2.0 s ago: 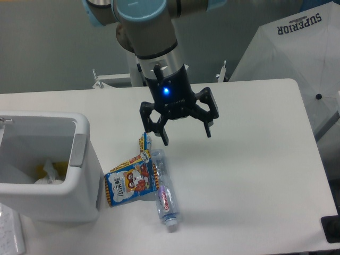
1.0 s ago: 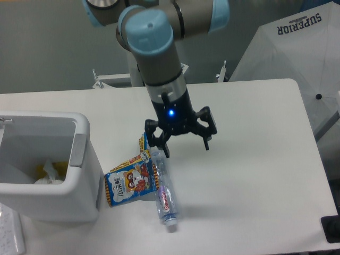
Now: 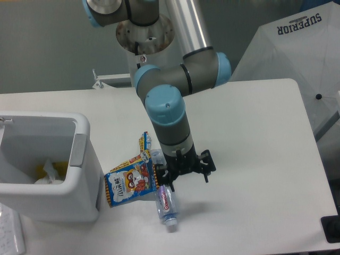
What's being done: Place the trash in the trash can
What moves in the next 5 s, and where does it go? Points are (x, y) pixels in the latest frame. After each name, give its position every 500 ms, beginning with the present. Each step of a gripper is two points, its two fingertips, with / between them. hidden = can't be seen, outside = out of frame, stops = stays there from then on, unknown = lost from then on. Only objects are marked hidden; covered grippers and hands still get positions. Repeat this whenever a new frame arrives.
clear plastic bottle: (165, 189) (165, 189) (165, 189) (165, 189) (165, 189) (165, 189) (165, 189) (166, 188) (167, 187) (172, 182) (180, 169)
blue snack wrapper: (132, 180) (132, 180) (132, 180) (132, 180) (132, 180) (132, 180) (132, 180) (132, 180) (131, 180) (132, 188) (135, 189)
gripper: (205, 180)/(174, 188) (208, 203)/(177, 212) (210, 216)/(180, 226) (204, 220)/(174, 229) (194, 226)/(164, 234) (188, 226)/(161, 233) (184, 227)/(163, 233) (180, 228)/(166, 232) (178, 226)/(168, 229) (191, 225)/(180, 228) (206, 214)/(195, 218)

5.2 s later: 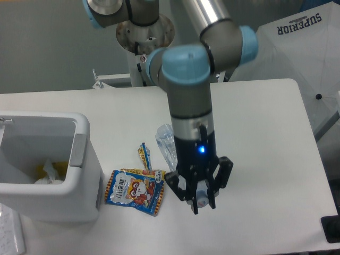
clear plastic bottle: (183, 165) (158, 148) (91, 132) (39, 132) (23, 148) (34, 154) (57, 156) (62, 158) stops
gripper: (211, 207)/(199, 211) (185, 186)/(170, 189) (118, 152)/(96, 153) (24, 164)/(1, 163) (6, 191)/outside (18, 204)/outside (42, 185)/outside (175, 164)/(136, 178) (208, 158)/(176, 172) (202, 160)/(171, 170) (197, 159)/(167, 165)

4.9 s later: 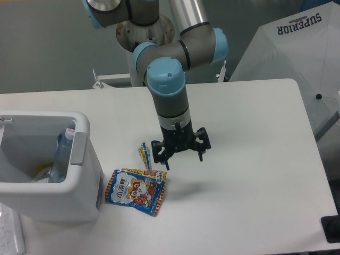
blue snack wrapper: (136, 190) (136, 190) (136, 190) (136, 190) (135, 190) (131, 191) (142, 200) (155, 210) (151, 214) (121, 188) (49, 143)
gripper: (200, 160)/(170, 168) (188, 158)/(159, 164) (183, 170)/(155, 177) (175, 178)/(147, 184) (170, 179)/(146, 184) (161, 181)/(153, 183) (157, 182)/(157, 182) (167, 187)/(167, 187) (164, 181)/(164, 181) (138, 136)/(138, 136) (64, 96)/(64, 96)

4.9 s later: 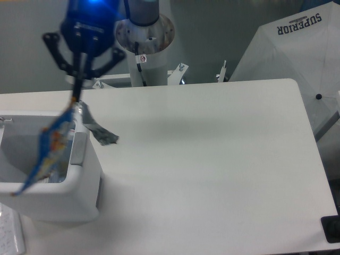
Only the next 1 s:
blue snack wrapper: (53, 145) (17, 126) (31, 141)
gripper: (77, 98)/(77, 98) (29, 97)/(29, 97) (52, 115)/(17, 100)

